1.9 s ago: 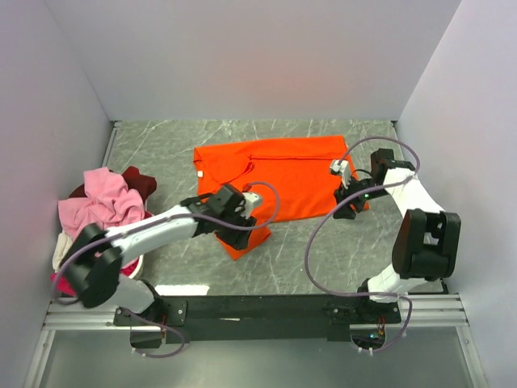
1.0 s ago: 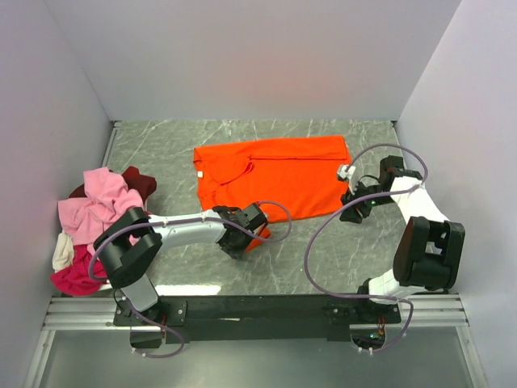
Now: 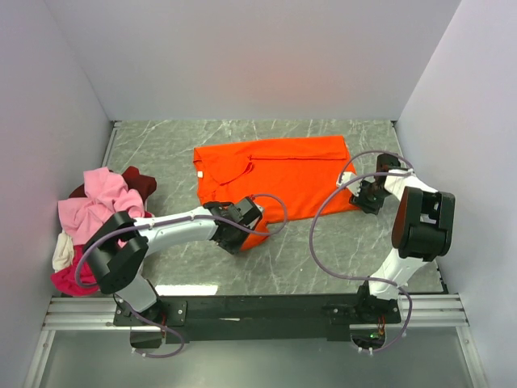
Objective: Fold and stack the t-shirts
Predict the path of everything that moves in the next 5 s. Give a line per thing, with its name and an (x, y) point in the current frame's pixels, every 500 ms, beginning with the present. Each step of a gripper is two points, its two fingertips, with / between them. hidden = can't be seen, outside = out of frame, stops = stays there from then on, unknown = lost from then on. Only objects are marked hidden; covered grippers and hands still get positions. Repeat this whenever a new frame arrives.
orange t-shirt: (273, 183) (274, 182) (274, 178) (275, 173) (277, 171) (278, 169) stops
robot's left gripper: (233, 251)/(233, 251) (233, 243)/(233, 243) (228, 212)/(228, 212) (226, 187)/(226, 187) (227, 168)/(227, 168) (223, 160)/(223, 160) (225, 157)/(225, 157) (225, 152)/(225, 152) (224, 153)/(224, 153) (211, 144)/(229, 149) (197, 164)/(216, 159)
robot's right gripper: (365, 212)/(368, 203) (365, 206)/(365, 206) (365, 192)/(365, 192) (365, 183)/(365, 183) (360, 173)/(360, 173) (355, 167)/(355, 167) (356, 168)/(356, 168) (358, 169)/(358, 169) (358, 168)/(358, 168) (353, 168)/(366, 162) (339, 181)/(347, 170)

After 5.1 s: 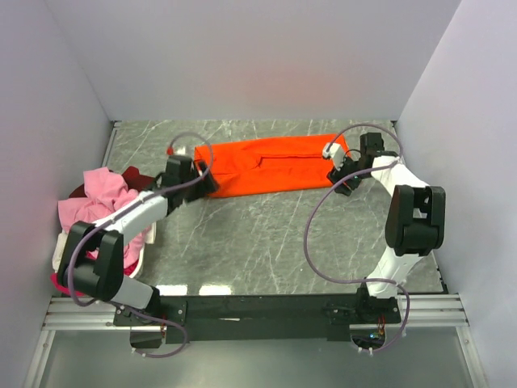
orange t-shirt: (277, 166) (277, 166) (274, 165) (271, 166) (270, 170) (270, 185) (270, 189) (270, 189) (272, 189) (294, 185) (308, 187)
robot's left gripper: (202, 194)/(219, 186) (206, 200)/(215, 188) (198, 192)/(201, 188) (195, 186)/(198, 183) (190, 166)/(192, 164) (191, 153)/(204, 145) (170, 128)/(189, 123) (165, 163)/(186, 160) (165, 161)/(186, 160) (194, 170)/(209, 170) (213, 188)/(228, 188)
robot's right gripper: (336, 191)/(342, 179) (338, 191)/(345, 178) (341, 190)/(347, 177) (337, 191)/(338, 184) (320, 223)/(320, 223) (287, 222)/(289, 212) (283, 166)/(290, 164) (279, 164)/(287, 163) (282, 169)/(282, 169) (315, 167)/(315, 167) (333, 173)/(343, 170)

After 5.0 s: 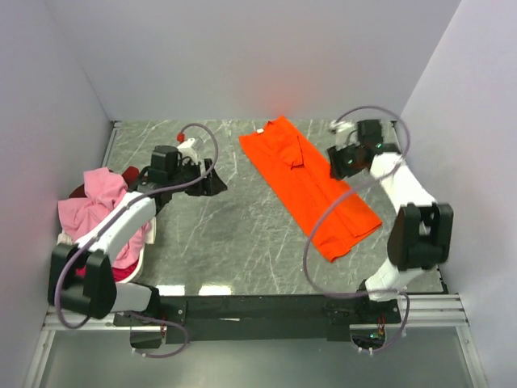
orange t-shirt: (309, 188) (309, 188) (309, 188) (287, 202) (273, 205) (273, 205) (273, 205) (272, 203) (271, 202) (271, 194) (271, 177)
robot's left gripper: (209, 186)/(226, 187) (167, 181)/(194, 182) (166, 181)/(193, 182) (166, 181)/(193, 182) (177, 180)/(203, 185) (244, 239)/(250, 267) (248, 262)/(247, 286) (251, 265)/(250, 273) (247, 270)/(247, 270) (242, 253)/(242, 253) (246, 184)/(246, 184)
robot's right gripper: (329, 176)/(339, 171) (296, 234)/(302, 223) (302, 227)/(303, 227) (265, 232)/(265, 232) (259, 230)/(263, 217) (304, 265)/(301, 241) (304, 281)/(297, 259) (302, 267)/(299, 256) (301, 263)/(301, 263) (296, 241)/(296, 241) (297, 181)/(297, 181)

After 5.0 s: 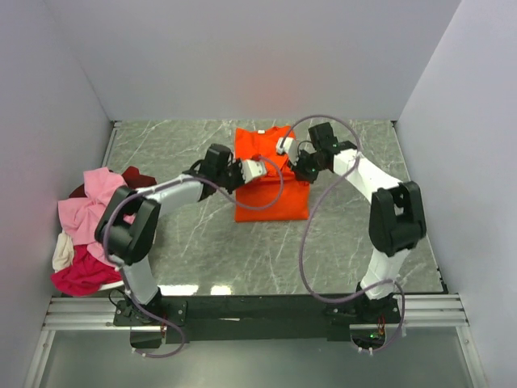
orange t-shirt: (271, 175) (269, 171) (269, 171) (269, 171) (269, 170) (267, 169) (270, 180) (278, 208) (277, 199) (274, 182) (275, 170)
robot's left gripper: (246, 181)/(246, 181) (243, 169)/(243, 169) (226, 138)/(240, 158) (238, 198)/(240, 221) (240, 195)/(242, 215) (241, 196)/(241, 204) (243, 211)/(243, 211) (249, 255)/(249, 255) (250, 203)/(250, 203) (242, 172)/(242, 172) (247, 156)/(247, 156)
robot's right gripper: (297, 179)/(297, 179) (291, 163)/(291, 163) (294, 159)/(302, 148) (296, 221)/(293, 201) (296, 214)/(294, 195) (295, 207)/(295, 196) (298, 212)/(298, 212) (311, 251)/(311, 251) (305, 199)/(305, 199) (295, 161)/(295, 161) (300, 150)/(300, 150)

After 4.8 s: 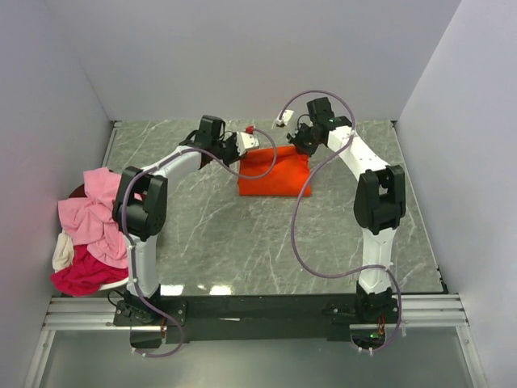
orange t-shirt: (274, 171) (275, 168) (275, 164) (275, 161) (275, 161) (275, 161) (300, 157) (363, 157) (375, 156) stops
robot's left gripper: (246, 158)/(246, 158) (248, 153)/(248, 153) (242, 139)/(250, 150) (213, 102)/(236, 108) (209, 170)/(230, 173) (188, 179)/(212, 186) stops
robot's right gripper: (299, 152)/(299, 152) (300, 149)/(300, 149) (298, 144)/(308, 135) (304, 140)/(320, 134) (298, 160)/(312, 161) (301, 167)/(302, 167) (320, 158)/(320, 158) (389, 167)/(389, 167) (404, 157)/(414, 155) (380, 153)/(393, 149) (350, 152)/(362, 149)

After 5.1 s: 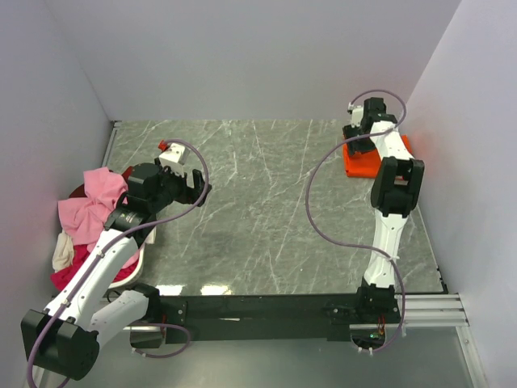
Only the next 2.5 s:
robot's left gripper: (187, 177)/(211, 186) (187, 177)/(211, 186) (187, 177)/(211, 186) (177, 174)/(204, 180) (161, 173)/(191, 174) (160, 173)/(190, 174)
robot's right gripper: (348, 156)/(360, 153) (347, 166)/(347, 166) (340, 169)/(347, 167) (345, 160)/(362, 153) (364, 161)/(389, 162) (371, 162)/(396, 166)

